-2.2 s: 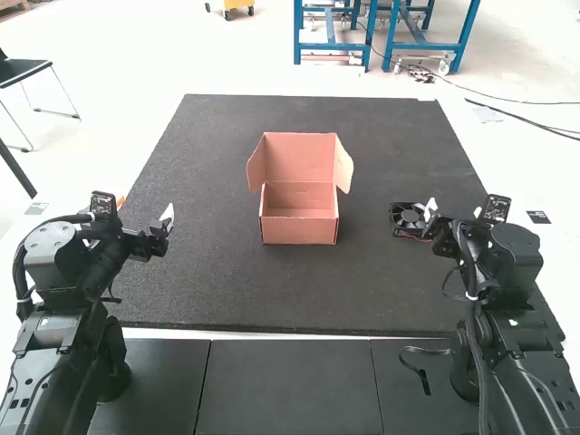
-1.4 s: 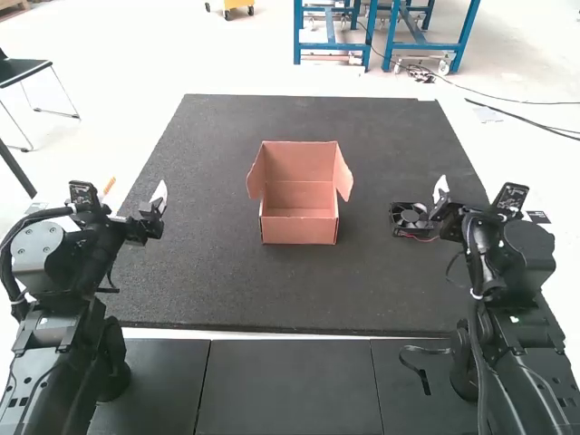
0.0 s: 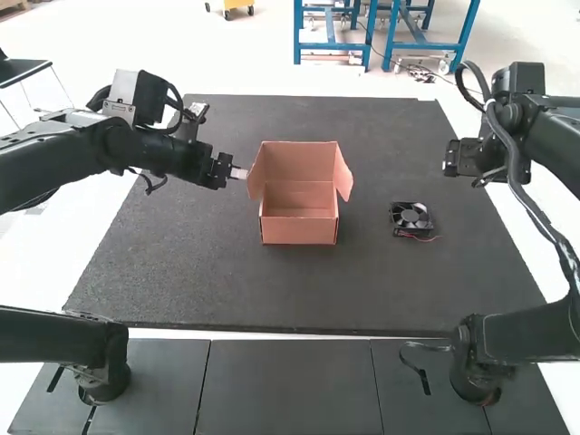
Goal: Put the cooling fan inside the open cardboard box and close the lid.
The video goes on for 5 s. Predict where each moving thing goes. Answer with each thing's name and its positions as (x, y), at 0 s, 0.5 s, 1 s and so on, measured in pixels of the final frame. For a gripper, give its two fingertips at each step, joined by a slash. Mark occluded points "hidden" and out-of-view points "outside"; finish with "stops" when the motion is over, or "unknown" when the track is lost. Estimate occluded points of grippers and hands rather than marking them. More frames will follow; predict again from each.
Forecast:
black cooling fan: (411, 219) (411, 219) (411, 219) (411, 219) (411, 219) (411, 219) (411, 219) (413, 219) (417, 221) (416, 207) (404, 191)
robot's left gripper: (210, 169)/(244, 174) (183, 169)/(221, 170) (180, 167)/(217, 169) (180, 166)/(217, 167) (180, 165)/(217, 167) (180, 167)/(218, 168) (181, 166)/(218, 168) (181, 166)/(218, 168) (181, 157)/(218, 158) (181, 155)/(218, 156) (182, 151)/(219, 153)
robot's right gripper: (451, 173)/(496, 175) (449, 197)/(490, 200) (432, 210)/(470, 211) (429, 209)/(465, 211) (426, 207)/(462, 209) (426, 213)/(461, 214) (427, 217)/(461, 218) (428, 221)/(459, 222) (435, 222)/(435, 222) (432, 219)/(432, 219) (437, 181)/(437, 181)

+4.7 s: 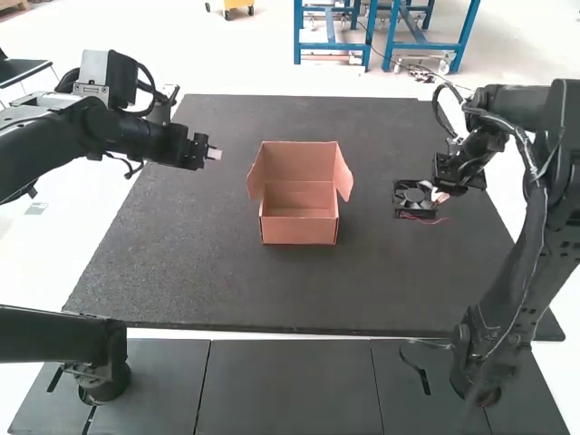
black cooling fan: (415, 199) (396, 185) (355, 185) (313, 209) (299, 226) (295, 233) (289, 231) (294, 221) (294, 214) (293, 210) (293, 209)
robot's right gripper: (435, 200)/(435, 200) (434, 176)/(434, 177) (380, 190)/(380, 190) (333, 220)/(333, 220) (321, 229)/(321, 229) (315, 234)/(315, 234) (311, 228)/(311, 228) (317, 214)/(317, 214) (315, 211)/(315, 211) (314, 208)/(314, 208) (312, 204)/(312, 204)

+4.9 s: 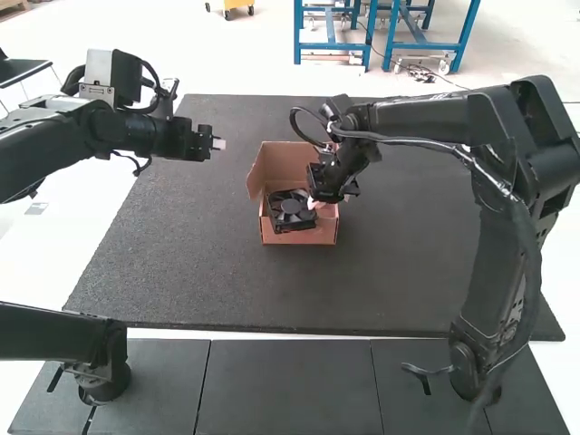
black cooling fan: (292, 210) (296, 205) (298, 200) (299, 196) (300, 192) (300, 192) (301, 194) (306, 208) stops
robot's left gripper: (185, 147)/(223, 145) (185, 147)/(223, 145) (186, 147)/(223, 144) (186, 147)/(224, 144) (186, 146)/(223, 143) (184, 142)/(221, 139) (185, 142)/(222, 139) (185, 140)/(223, 137) (190, 151)/(227, 148) (200, 163)/(238, 164) (188, 163)/(228, 165)
robot's right gripper: (312, 207)/(312, 207) (319, 200)/(319, 200) (316, 194)/(316, 194) (318, 190)/(318, 190) (320, 186)/(320, 186) (319, 182)/(319, 182) (316, 180)/(323, 181) (311, 176)/(329, 178) (324, 173)/(349, 170) (344, 175)/(368, 167) (352, 183)/(375, 176)

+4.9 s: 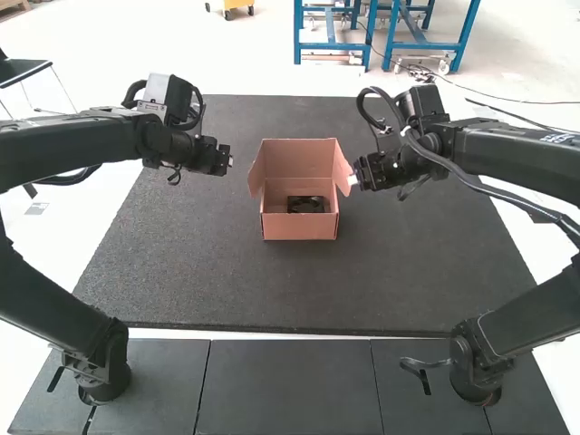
robot's left gripper: (188, 161)/(228, 163) (189, 163)/(228, 165) (193, 169)/(232, 171) (218, 169)/(255, 173) (221, 168)/(258, 172) (222, 167)/(259, 171) (222, 168)/(259, 172) (222, 168)/(258, 172) (222, 169)/(258, 173) (221, 171)/(258, 175) (220, 176)/(256, 180)
robot's right gripper: (352, 182)/(376, 175) (347, 185)/(369, 178) (343, 177)/(365, 171) (343, 178)/(364, 171) (343, 177)/(364, 171) (342, 180)/(363, 174) (345, 172)/(356, 169) (348, 171)/(348, 171) (343, 165)/(343, 165) (340, 173)/(340, 173) (334, 178)/(334, 178)

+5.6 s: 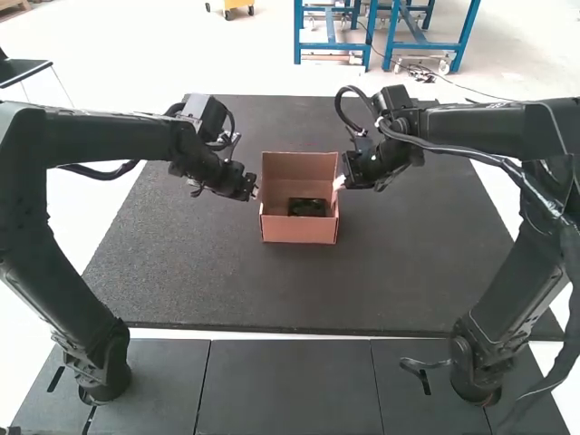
cardboard box with hinged lid: (299, 198) (299, 200) (299, 202) (299, 202) (299, 202) (299, 206) (299, 209) stops
robot's left gripper: (218, 190)/(254, 196) (206, 178)/(243, 183) (206, 166)/(244, 169) (209, 142)/(247, 144) (228, 143)/(265, 146) (233, 155)/(270, 159) (233, 169)/(269, 173) (233, 183)/(268, 187) (236, 197)/(271, 203) (237, 203)/(272, 209) (226, 147)/(264, 149)
robot's right gripper: (336, 187)/(336, 187) (340, 199)/(340, 199) (330, 193)/(355, 190) (342, 160)/(369, 156) (346, 161)/(374, 157) (347, 159)/(376, 155) (347, 159)/(376, 156) (347, 159)/(375, 156) (347, 160)/(375, 157) (347, 160)/(375, 157) (348, 148)/(383, 145)

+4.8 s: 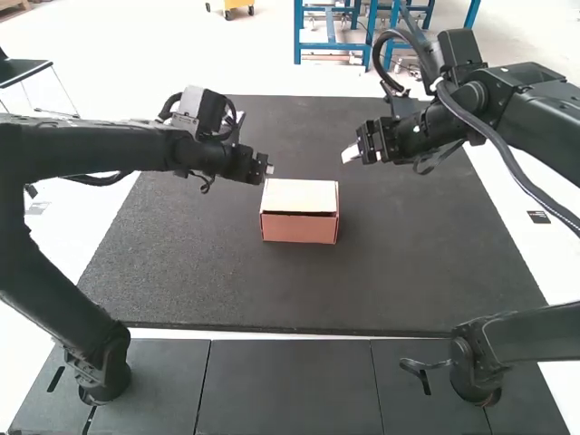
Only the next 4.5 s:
robot's left gripper: (235, 170)/(271, 173) (211, 129)/(250, 131) (158, 134)/(200, 135) (138, 163)/(179, 162) (131, 176)/(173, 177) (133, 197)/(174, 196) (136, 206)/(176, 205) stops
robot's right gripper: (347, 158)/(376, 155) (355, 137)/(393, 133) (399, 142)/(438, 142) (420, 172)/(462, 172) (421, 189)/(463, 187) (425, 199)/(468, 199) (427, 209)/(470, 211) (436, 209)/(480, 213) stops

